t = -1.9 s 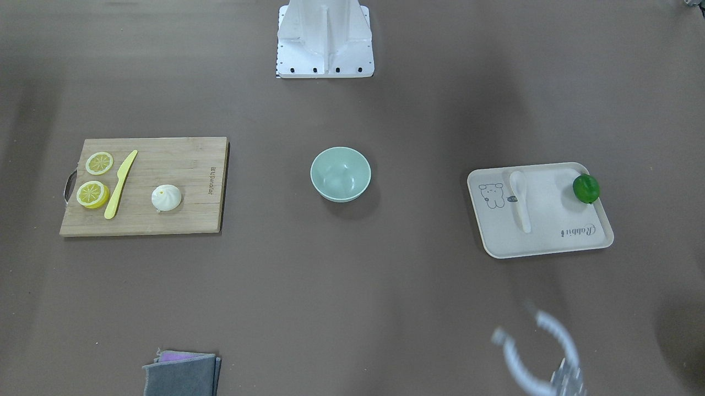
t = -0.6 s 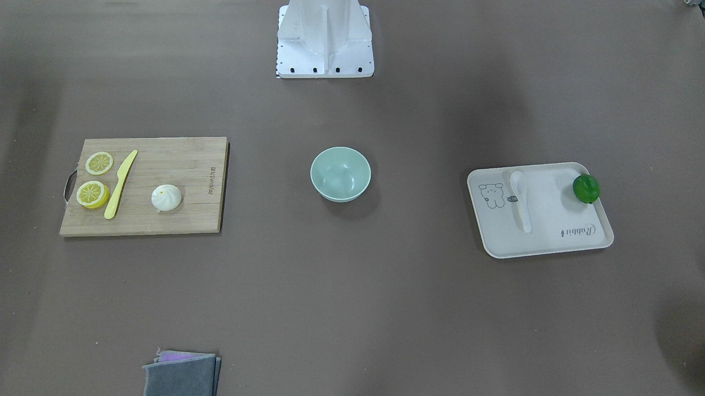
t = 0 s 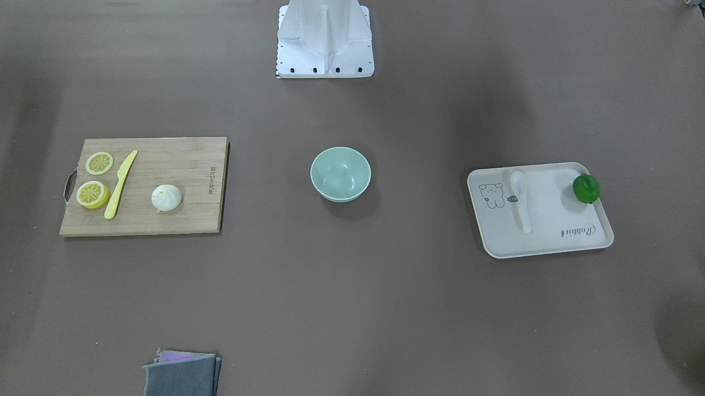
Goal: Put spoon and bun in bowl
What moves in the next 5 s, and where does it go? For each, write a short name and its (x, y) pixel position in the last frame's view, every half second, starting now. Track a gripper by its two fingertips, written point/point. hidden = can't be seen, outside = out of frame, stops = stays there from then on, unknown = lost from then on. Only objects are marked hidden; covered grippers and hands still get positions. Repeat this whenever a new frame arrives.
white bun: (166, 198) (166, 198) (166, 198) (166, 198) (166, 198) (167, 198) (199, 192) (231, 186) (264, 179) (320, 159) (330, 164)
robot's left gripper: outside outside outside/(681, 121) (632, 177)/(590, 176) (580, 207)/(541, 206) (573, 212)/(535, 211) (573, 212)/(535, 210) (571, 212)/(533, 210) (562, 211)/(525, 209) (551, 209)/(513, 206) (533, 204)/(497, 202)
robot's right gripper: outside outside outside (71, 177)/(28, 182) (143, 184)/(102, 190) (177, 186)/(139, 192) (177, 193)/(151, 197) (183, 192)/(171, 194) (268, 173)/(259, 175) (332, 151)/(326, 152) (340, 160)/(332, 160)

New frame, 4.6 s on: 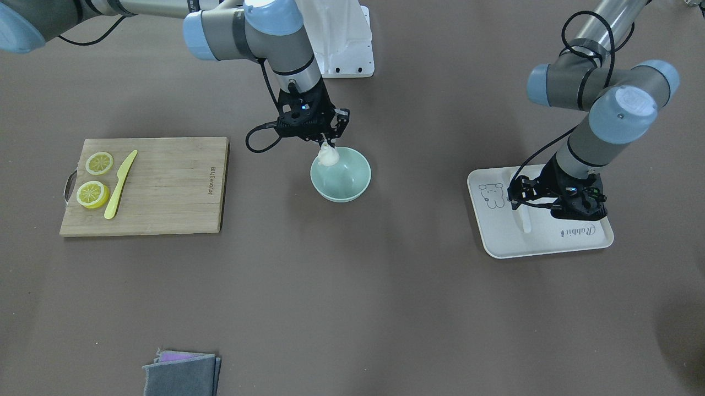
white bun: (327, 156) (330, 165) (333, 175) stops
white spoon: (520, 199) (520, 199) (520, 199) (520, 199) (520, 202) (505, 205) (457, 204) (400, 196) (354, 186) stops
robot's left gripper: (550, 209)/(512, 206) (530, 203)/(494, 201) (529, 197)/(494, 195) (532, 197)/(501, 195) (526, 202)/(504, 201) (512, 203)/(509, 203) (468, 203)/(465, 203) (379, 187)/(377, 186) (351, 182)/(346, 180) (409, 178)/(372, 168) (547, 199)/(503, 186)
robot's right gripper: (335, 151)/(329, 152) (342, 161)/(331, 162) (347, 154)/(310, 156) (304, 155)/(264, 157) (295, 159)/(256, 160) (293, 160)/(254, 161) (281, 165)/(241, 166) (213, 168)/(170, 172) (181, 169)/(136, 173) (157, 168)/(111, 171) (63, 167)/(13, 174)

